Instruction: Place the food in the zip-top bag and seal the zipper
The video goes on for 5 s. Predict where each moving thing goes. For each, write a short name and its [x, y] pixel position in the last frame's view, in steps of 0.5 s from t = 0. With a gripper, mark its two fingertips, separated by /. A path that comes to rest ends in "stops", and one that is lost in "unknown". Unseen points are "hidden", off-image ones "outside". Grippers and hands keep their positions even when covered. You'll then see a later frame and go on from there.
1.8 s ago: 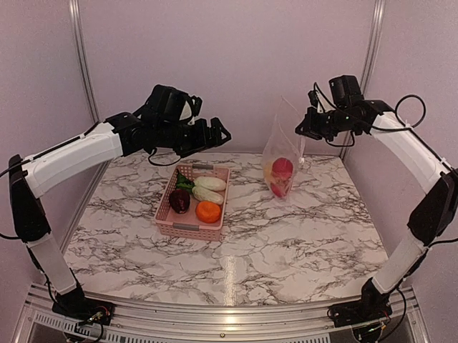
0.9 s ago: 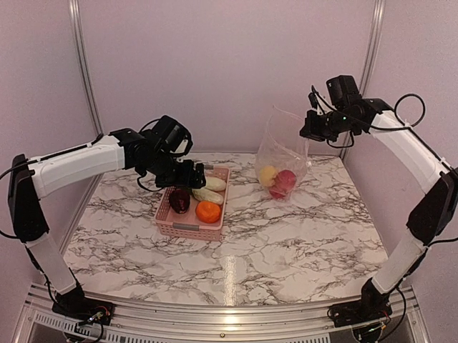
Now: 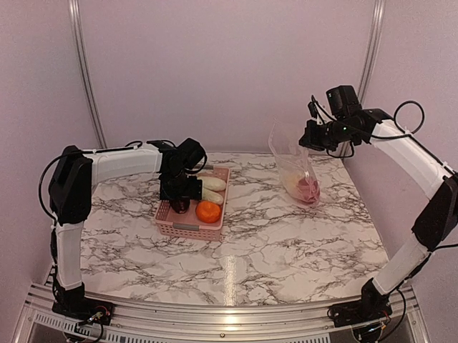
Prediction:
clear zip-top bag: [294, 165] [293, 166] [293, 166] [290, 168] [282, 170] [273, 171] [272, 174] [272, 176] [268, 175] [262, 173] [261, 173]
dark purple fruit: [180, 201] [181, 200] [182, 198] [186, 182] [205, 150] [237, 134] [244, 144] [251, 154] [256, 169] [260, 186] [258, 187]
red apple: [307, 188] [306, 189] [306, 189] [305, 190] [300, 190] [291, 190] [288, 191] [285, 192] [283, 193] stops
yellow fruit: [294, 183] [292, 184] [292, 184] [290, 185] [285, 186] [277, 188] [274, 189] [271, 189] hidden hidden hidden
crimson fruit: [311, 194] [311, 194] [311, 194] [310, 195] [306, 196] [299, 197] [296, 198] [293, 199] [292, 200] stops
robot's left gripper: [172, 198]/[196, 198] [170, 198]/[193, 198] [173, 199]/[192, 200] [174, 185]/[193, 184] [195, 153]/[214, 148] [232, 137]/[247, 130] [246, 152]/[262, 146] [244, 160]/[260, 153] [240, 167]/[262, 152] [241, 140]/[262, 125] [216, 157]/[234, 150]
robot's right gripper: [299, 143]/[299, 143] [297, 147]/[297, 147] [296, 147]/[296, 147] [294, 148]/[294, 148] [281, 151]/[281, 151] [270, 152]/[270, 152] [268, 152]/[268, 152] [266, 151]/[266, 151] [263, 151]/[263, 151] [265, 147]/[265, 147] [262, 146]/[262, 146]

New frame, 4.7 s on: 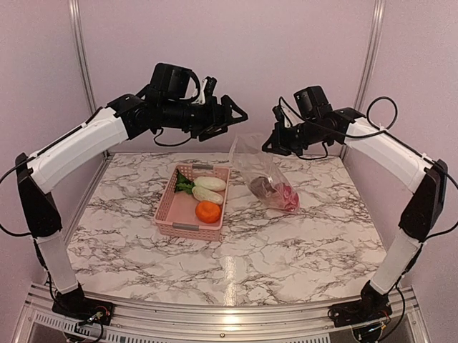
clear zip-top bag: [261, 172] [261, 173] [267, 168] [277, 158] [283, 171] [282, 175] [281, 176] [280, 178] stops
dark purple fruit: [260, 187] [256, 188] [259, 184] [267, 177] [277, 189] [279, 193] stops
orange: [208, 212] [208, 212] [208, 212] [208, 212] [208, 212] [208, 212] [208, 212] [208, 212] [208, 212] [209, 212] [208, 197]
red apple: [282, 194] [279, 194] [281, 190] [288, 184] [296, 192] stops
crimson fruit: [290, 201] [287, 201] [286, 199] [284, 196] [300, 199] [305, 200] stops
robot's left gripper: [227, 130]/[247, 118] [219, 167]/[231, 162] [249, 128]/[249, 128] [261, 139]/[261, 139] [235, 165]/[257, 152] [185, 156]/[212, 150] [164, 173]/[187, 166] [185, 203]/[203, 196] [193, 209]/[210, 204] [196, 215]/[209, 210] [195, 208]/[205, 205]
robot's right gripper: [264, 148]/[264, 148] [260, 147]/[260, 147] [279, 107]/[279, 107] [292, 132]/[292, 132] [294, 142]/[294, 142] [284, 156]/[284, 156] [283, 155]/[283, 155] [282, 159]/[282, 159] [279, 164]/[279, 164] stops

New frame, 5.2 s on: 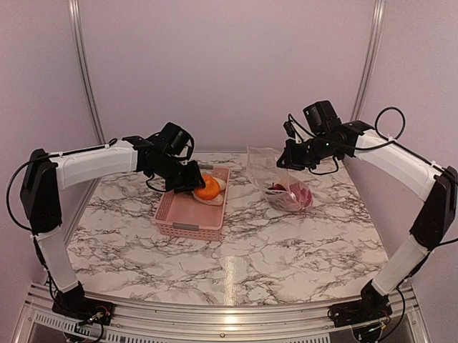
clear zip-top bag: [277, 180] [275, 179] [273, 177] [270, 178] [267, 180] [265, 176] [266, 174] [268, 171] [280, 164] [288, 174] [286, 188]
dark purple fruit: [278, 195] [278, 195] [273, 193] [268, 194] [267, 198] [267, 199] [266, 198] [257, 196] [265, 191] [287, 195] [292, 203]
orange: [206, 187] [236, 143] [253, 138] [255, 160] [257, 181] [257, 181] [257, 179] [258, 176] [270, 170] [282, 175] [283, 186]
red apple: [298, 195] [296, 194] [291, 194] [285, 195] [283, 197] [283, 198] [283, 198] [275, 201] [283, 196] [303, 195] [308, 202]
yellow fruit: hidden hidden hidden hidden [281, 188] [281, 189] [281, 189] hidden hidden [300, 189] [299, 189]
crimson fruit: [305, 199] [304, 199] [298, 201] [293, 203] [291, 205] [291, 207] [289, 207] [276, 212] [281, 208] [307, 203] [315, 206]
robot's left gripper: [194, 188]/[204, 186] [224, 137]/[231, 133] [242, 145]/[250, 141] [239, 152]/[249, 148] [247, 153]/[264, 134] [225, 127]/[242, 111] [228, 172]/[238, 166] [254, 133]/[254, 133] [273, 144]/[273, 144] [248, 158]/[260, 146] [189, 179]/[209, 171]
robot's right gripper: [277, 165]/[277, 165] [273, 163]/[273, 163] [271, 148]/[271, 148] [268, 149]/[268, 149] [267, 147]/[267, 147] [269, 149]/[269, 149] [268, 150]/[268, 150] [282, 108]/[282, 108] [286, 138]/[286, 138] [301, 140]/[301, 140] [275, 170]/[275, 170]

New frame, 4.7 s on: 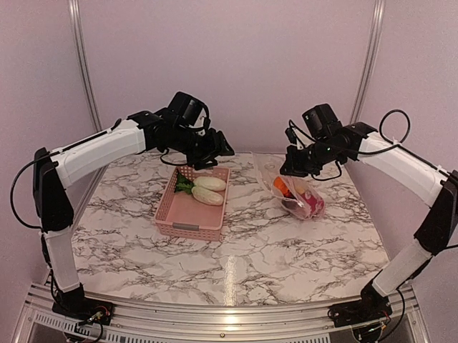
clear zip-top bag: [287, 188] [285, 189] [285, 189] [285, 189] [285, 189] [286, 189] [282, 189] [277, 189] [274, 188] [274, 190] [270, 186]
dark purple fruit: [293, 203] [291, 203] [291, 203] [291, 203] [291, 203] [291, 203] [286, 205] [280, 207] [276, 208] [274, 210] [266, 209]
orange: [284, 186] [282, 186] [282, 186] [282, 186] [282, 186] [282, 186] [278, 187] [273, 188] [269, 189] [267, 190] [261, 190]
wrinkled white vegetable with leaves: [205, 194] [205, 194] [205, 194] [205, 195] [203, 196] [206, 183] [227, 160] [255, 143] [251, 148] [252, 166] [257, 168]
red apple: [309, 202] [307, 202] [307, 202] [307, 202] [307, 202] [307, 202] [302, 205] [296, 209] [292, 211] [289, 210] [281, 210]
crimson fruit: [316, 206] [315, 206] [315, 207] [315, 207] [315, 207] [315, 207] [311, 209] [305, 212] [301, 215] [298, 215] [289, 217]
robot's left gripper: [217, 163]/[233, 153] [180, 187]/[201, 181] [191, 191]/[206, 180] [191, 199]/[203, 188] [192, 197]/[200, 189] [194, 184]/[201, 177] [217, 137]/[225, 131] [246, 126]/[254, 124] [233, 133]/[243, 130] [235, 161]/[245, 158] [239, 148]/[249, 144]
robot's right gripper: [282, 171]/[282, 171] [273, 171]/[273, 171] [273, 172]/[273, 172] [274, 173]/[274, 173] [275, 174]/[275, 174] [276, 174]/[276, 174] [274, 171]/[274, 171] [270, 165]/[270, 165] [270, 160]/[270, 160] [267, 156]/[267, 156] [266, 153]/[266, 153]

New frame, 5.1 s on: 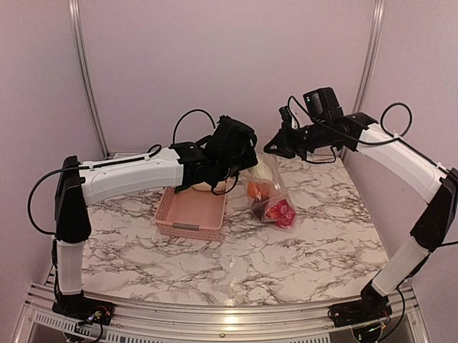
clear zip-top bag: [268, 184] [268, 186] [266, 183] [267, 176] [269, 166] [272, 164] [277, 175] [278, 182] stops
dark purple fruit: [263, 209] [263, 209] [262, 209] [259, 202] [255, 193] [259, 191] [278, 200] [287, 205] stops
orange: [258, 190] [258, 191] [259, 189] [256, 182] [252, 173] [255, 170] [271, 179] [278, 183] [276, 183] stops
wrinkled white vegetable with leaves: [258, 166] [263, 185] [266, 189] [266, 185] [267, 178] [269, 178] [276, 187] [279, 192] stops
red apple: [278, 209] [279, 209] [278, 209] [276, 203] [273, 196] [277, 193] [292, 200] [299, 204] [297, 204] stops
crimson fruit: [286, 217] [288, 217] [286, 217] [281, 212] [274, 206] [277, 203] [297, 205] [307, 207] stops
robot's left gripper: [240, 155]/[250, 152] [236, 159]/[262, 152] [218, 143]/[236, 135] [234, 167]/[245, 162] [257, 135]/[257, 135] [260, 137]/[261, 136] [218, 170]/[234, 162] [184, 172]/[198, 158] [186, 185]/[196, 170] [188, 192]/[196, 178] [192, 185]/[198, 173]
robot's right gripper: [265, 149]/[265, 149] [264, 150]/[264, 150] [264, 147]/[264, 147] [263, 148]/[263, 148] [276, 135]/[276, 135] [293, 121]/[293, 121] [274, 160]/[274, 160] [272, 156]/[272, 156] [274, 156]/[274, 156] [276, 157]/[276, 157] [277, 160]/[277, 160]

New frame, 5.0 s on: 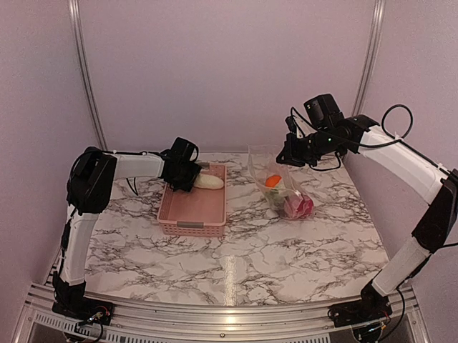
dark purple fruit: [284, 206] [284, 206] [284, 206] [284, 206] [285, 209] [285, 210] [285, 211] [285, 211] [285, 211] [283, 211] [277, 212]
smooth white radish with leaves: [202, 182] [204, 182] [206, 182] [207, 182] [209, 181] [210, 181] [211, 185] [212, 186] [213, 186] [218, 159] [247, 127]
robot's left gripper: [192, 185]/[198, 173] [195, 179]/[198, 174] [196, 179]/[204, 165] [197, 189]/[205, 175] [201, 183]/[207, 173] [202, 182]/[207, 176] [198, 191]/[208, 182] [204, 192]/[216, 179] [209, 190]/[217, 181] [212, 152]/[222, 143] [243, 113]/[256, 108]

